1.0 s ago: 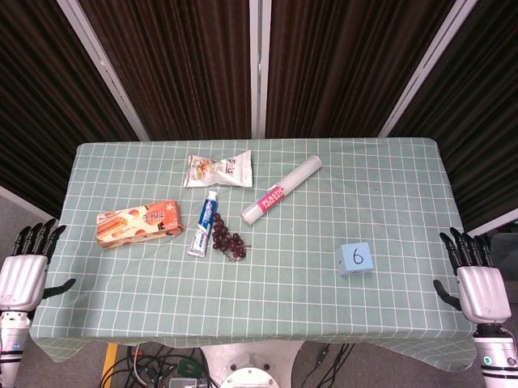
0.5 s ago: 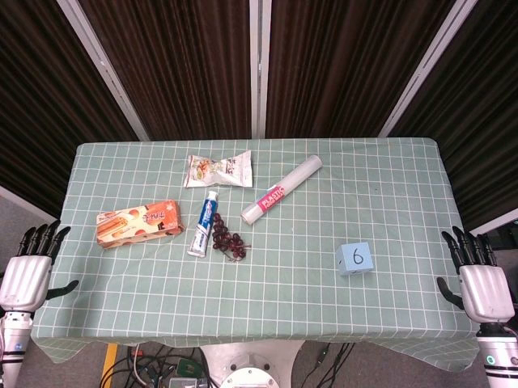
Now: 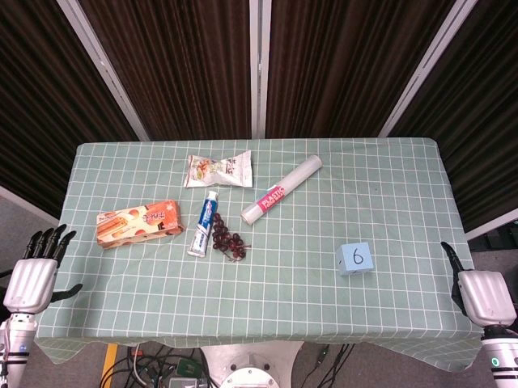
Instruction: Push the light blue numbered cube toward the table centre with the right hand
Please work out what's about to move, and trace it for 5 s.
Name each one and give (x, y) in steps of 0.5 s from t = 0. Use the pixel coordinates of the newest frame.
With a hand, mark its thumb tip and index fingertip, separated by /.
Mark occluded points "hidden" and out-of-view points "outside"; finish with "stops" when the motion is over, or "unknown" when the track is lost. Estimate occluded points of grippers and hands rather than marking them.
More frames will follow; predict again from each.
light blue numbered cube: (355, 259) (355, 259) (353, 258) (346, 257) (333, 256) (327, 253) (325, 248) (323, 243) (324, 237) (329, 231) (329, 231)
left robot hand: (82, 285)/(75, 232) (84, 286)/(79, 234) (81, 287)/(75, 234) (79, 287)/(73, 234) (77, 287)/(70, 234) (77, 287)/(69, 233) (76, 286)/(67, 233) (73, 287)/(63, 233) (69, 287)/(59, 234) stops
right robot hand: (456, 285)/(443, 242) (418, 289)/(400, 267) (397, 286)/(378, 267) (376, 286)/(357, 269) (352, 285)/(329, 270) (342, 279)/(318, 266) (339, 269)/(316, 258) (333, 261)/(311, 249) (329, 251)/(309, 238) (334, 241)/(316, 227) (331, 232)/(312, 214)

